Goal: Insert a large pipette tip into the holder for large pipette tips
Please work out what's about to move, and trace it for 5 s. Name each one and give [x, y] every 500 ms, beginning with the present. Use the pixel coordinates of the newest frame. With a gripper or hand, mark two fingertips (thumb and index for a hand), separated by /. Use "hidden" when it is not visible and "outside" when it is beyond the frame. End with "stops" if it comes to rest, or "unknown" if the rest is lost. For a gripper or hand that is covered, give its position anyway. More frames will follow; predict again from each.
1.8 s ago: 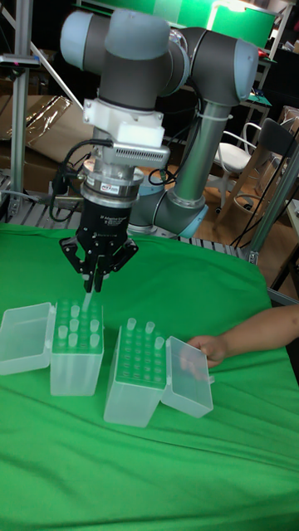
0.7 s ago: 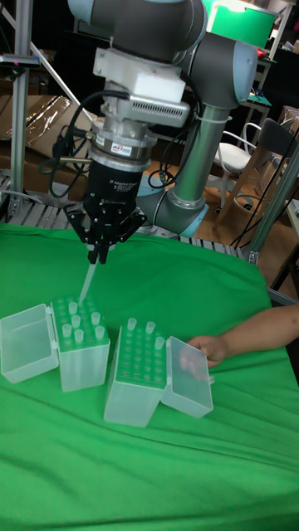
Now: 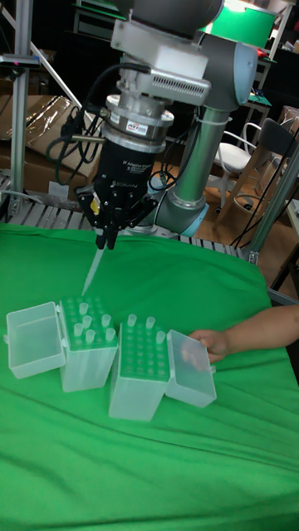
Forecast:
clear tip box with green rack: [158, 370] [157, 360] [155, 350] [155, 346] [154, 346] [155, 347] [155, 348] [156, 349] [156, 351] stops
large translucent pipette tip: [95, 266] [116, 268] [137, 269] [147, 273] [151, 282] [153, 287] [152, 289] [151, 291] [150, 293] [145, 309] [139, 328]
black two-finger gripper: [100, 249]/[111, 249] [121, 250]/[132, 251] [142, 251]/[153, 252] [153, 255]/[163, 255] [157, 262]/[167, 263] [159, 267]/[169, 268] [157, 269]/[167, 270] [156, 272]/[166, 273] [154, 274]/[165, 275] [150, 281]/[163, 281] [146, 289]/[161, 288]
human hand: [190, 336]/[183, 353] [188, 327]/[180, 342] [186, 317]/[176, 331] [186, 315]/[175, 328] [189, 318]/[174, 332] [191, 320]/[174, 334] [191, 320]/[173, 335] stops

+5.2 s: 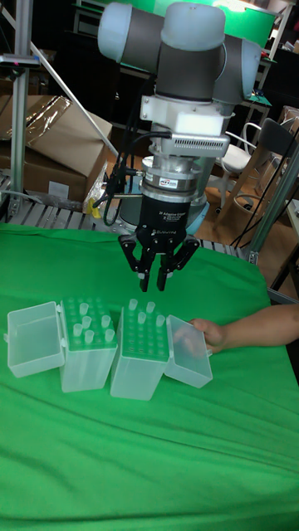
clear tip box with green rack: [64, 342] [64, 342] [65, 342] [68, 341] [68, 339] [66, 335] stops
large translucent pipette tip: [80, 327] [80, 327] [81, 327] [84, 326] [85, 325] [85, 322] stops
black two-finger gripper: [144, 292]/[161, 291] [125, 295]/[141, 294] [109, 299]/[125, 299] [87, 306]/[104, 305] [75, 310]/[92, 309] [78, 309]/[95, 308] [80, 303]/[97, 303] [82, 302]/[98, 301] [83, 303]/[99, 302] [83, 306]/[99, 305] [84, 309]/[98, 308]
human hand: [190, 321]/[175, 337] [151, 301]/[137, 309] [128, 294]/[110, 297] [108, 296]/[82, 297] [97, 295]/[69, 295] [101, 292]/[78, 290] [112, 294]/[96, 292] [158, 310]/[155, 315] [177, 316]/[178, 325] stops

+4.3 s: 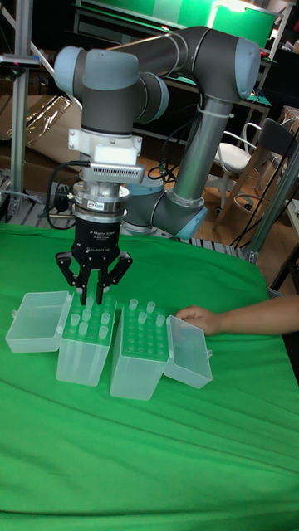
large translucent pipette tip: [85, 321] [85, 321] [85, 321] [85, 321] [88, 314] [90, 307] [93, 296] [97, 278] [102, 253] [125, 262] [143, 279]
black two-finger gripper: [83, 305]/[99, 304] [84, 308]/[99, 307] [84, 309]/[97, 308] [84, 309]/[94, 309] [86, 301]/[97, 301] [89, 294]/[100, 294] [92, 282]/[103, 282] [97, 262]/[108, 262] [103, 236]/[115, 236] [129, 242]/[141, 242] [149, 257]/[161, 258]
human hand: [177, 316]/[178, 325] [177, 316]/[178, 326] [178, 317]/[178, 328] [178, 318]/[178, 330] [148, 309]/[153, 322] [117, 299]/[128, 313] [105, 296]/[119, 310] [104, 296]/[119, 310] [104, 295]/[118, 310] [148, 306]/[156, 318] [176, 316]/[175, 329]

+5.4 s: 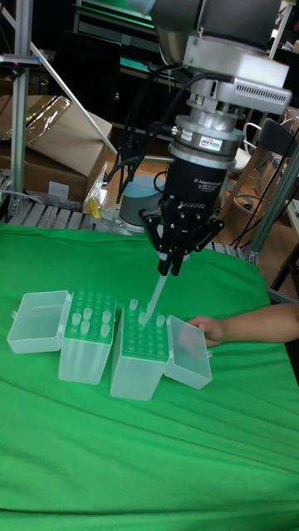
large translucent pipette tip: [156, 297] [153, 297] [149, 298] [145, 298] [144, 299] [143, 304] [140, 314] [135, 329] [130, 343] stops
black two-finger gripper: [163, 275]/[175, 275] [160, 276]/[171, 276] [155, 277]/[167, 277] [151, 278]/[162, 279] [150, 279]/[161, 280] [147, 285]/[158, 285] [143, 296]/[154, 297] [136, 302]/[149, 302] [126, 308]/[142, 307] [114, 308]/[130, 307] [102, 307]/[118, 306]

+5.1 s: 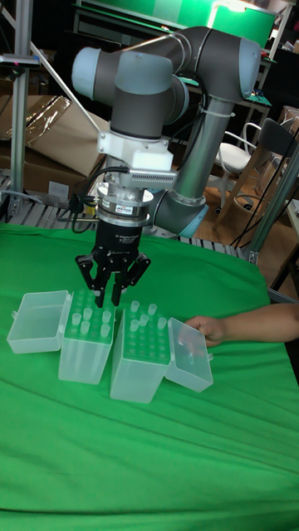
clear tip box with green rack: [158, 355] [158, 355] [158, 355] [158, 355] [158, 355] [158, 353] [157, 349] [156, 345] stops
large translucent pipette tip: [139, 338] [139, 338] [139, 338] [139, 338] [139, 338] [138, 337] [137, 334] [136, 331] [136, 329] stops
large translucent pipette tip: [130, 343] [130, 343] [130, 343] [130, 343] [130, 343] [130, 342] [129, 339] [128, 336] [128, 334] stops
large translucent pipette tip: [101, 335] [101, 335] [101, 335] [101, 336] [101, 337] [101, 337] [101, 338] [101, 338] [99, 334] [99, 330] [104, 322]
black two-finger gripper: [100, 307]/[115, 306] [99, 311]/[115, 309] [99, 314]/[115, 313] [99, 317]/[114, 316] [99, 319]/[114, 317] [100, 320]/[114, 319] [101, 323]/[114, 321] [102, 325]/[114, 323] [100, 321]/[111, 320] [99, 316]/[110, 315] [106, 307]/[116, 306]
human hand: [185, 322]/[179, 339] [185, 322]/[179, 339] [185, 322]/[179, 339] [185, 322]/[179, 339] [185, 322]/[179, 339] [187, 322]/[179, 338] [192, 321]/[180, 334] [196, 320]/[180, 330] stops

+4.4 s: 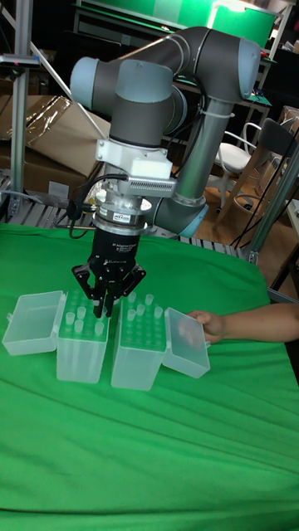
large translucent pipette tip: [98, 332] [103, 323] [108, 315] [115, 305] [125, 290] [145, 288] [167, 293] [171, 296] [166, 293] [168, 296] [168, 300]
black two-finger gripper: [98, 318]/[109, 317] [104, 308]/[115, 308] [111, 299]/[122, 299] [119, 287]/[130, 288] [131, 271]/[143, 271] [151, 268]/[163, 268] [172, 273]/[184, 274] [177, 277]/[188, 278] [172, 275]/[183, 275] [173, 279]/[185, 280] [174, 282]/[185, 283]

